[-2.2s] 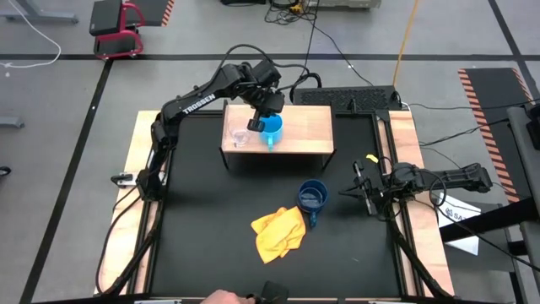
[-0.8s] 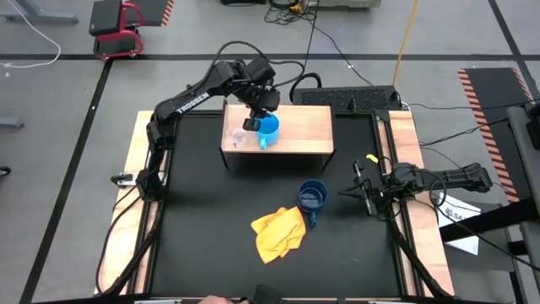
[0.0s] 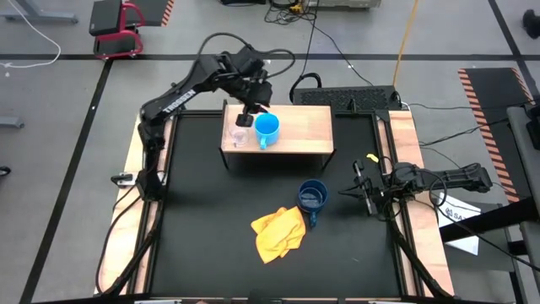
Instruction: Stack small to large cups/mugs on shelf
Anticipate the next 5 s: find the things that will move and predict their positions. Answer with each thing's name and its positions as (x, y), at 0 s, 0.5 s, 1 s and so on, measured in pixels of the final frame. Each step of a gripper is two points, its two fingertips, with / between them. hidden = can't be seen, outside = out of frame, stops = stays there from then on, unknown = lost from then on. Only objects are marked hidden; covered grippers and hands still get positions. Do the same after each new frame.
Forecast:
left gripper: (260, 114)/(268, 111) (250, 106)/(256, 105) (231, 117)/(237, 115) (227, 127)/(232, 124) (221, 133)/(224, 130) (216, 142)/(218, 139) (218, 149)/(219, 146) (215, 162)/(216, 159) (211, 174)/(212, 171) (215, 181)/(216, 178) (216, 183)/(216, 180)

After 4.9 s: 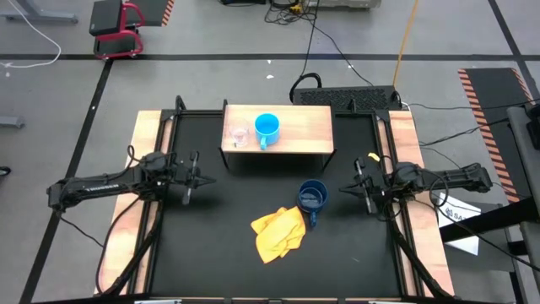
right gripper: (339, 191)/(339, 188) (334, 180)/(334, 177) (324, 176)/(324, 172) (321, 178)/(321, 175) (319, 180)/(318, 176) (319, 182)/(316, 176) (320, 187)/(315, 178) (320, 188)/(315, 177) (319, 189)/(314, 177) stops

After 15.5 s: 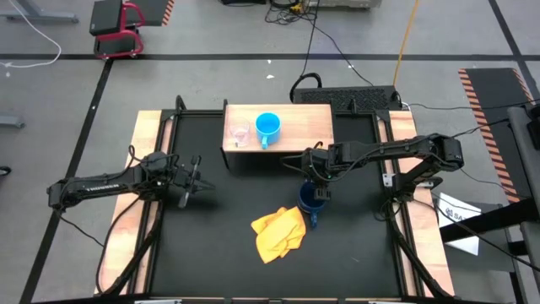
large dark blue mug: (311, 199) (311, 197) (309, 194) (307, 189) (307, 183) (305, 172) (308, 165) (320, 157) (323, 147) (319, 132) (316, 121)
right gripper: (315, 189)/(315, 186) (314, 187)/(314, 183) (312, 184)/(312, 181) (311, 179)/(311, 176) (311, 172)/(311, 168) (310, 161)/(310, 158) (314, 153)/(313, 150) (327, 147)/(326, 143) (330, 138)/(329, 135) (325, 124)/(324, 121) (322, 113)/(321, 110)

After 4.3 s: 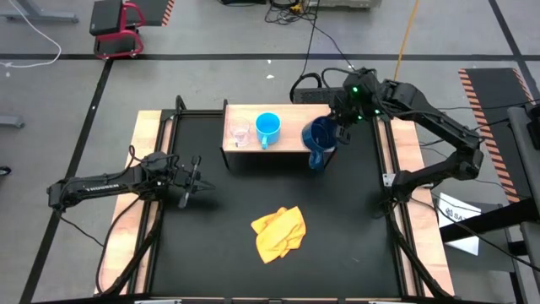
large dark blue mug: (321, 138) (318, 126) (315, 115) (313, 118) (311, 121) (308, 125) stops
right gripper: (327, 129)/(326, 126) (323, 118)/(323, 115) (320, 107)/(320, 104) (318, 110)/(318, 107) (316, 114)/(316, 110) (312, 117)/(312, 114) (310, 119)/(310, 114) (309, 119)/(309, 112) (308, 115)/(308, 107) (318, 114)/(317, 108) (332, 138)/(331, 134)

